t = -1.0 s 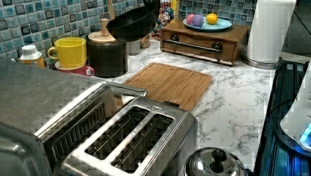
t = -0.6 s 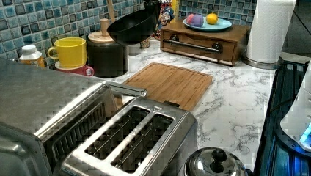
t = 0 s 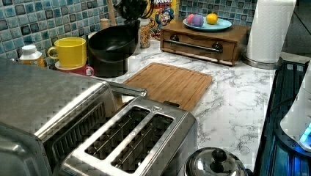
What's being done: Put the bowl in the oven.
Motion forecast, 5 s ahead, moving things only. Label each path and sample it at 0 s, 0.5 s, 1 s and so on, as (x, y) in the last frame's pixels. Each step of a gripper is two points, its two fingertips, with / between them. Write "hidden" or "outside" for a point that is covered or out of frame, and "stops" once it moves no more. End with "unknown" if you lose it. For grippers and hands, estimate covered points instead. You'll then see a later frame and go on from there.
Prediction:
black bowl: (113, 44) (100, 63) (91, 79) hidden hidden hidden hidden hidden hidden hidden hidden
black robot gripper: (131, 32)/(135, 33) (117, 52)/(121, 53) (103, 68)/(107, 69) (85, 79)/(89, 80) (74, 88)/(78, 89) (71, 92)/(74, 93) (66, 93)/(76, 95) (60, 93)/(79, 96) (54, 85)/(75, 89) (49, 74)/(69, 79) (46, 69)/(66, 73)

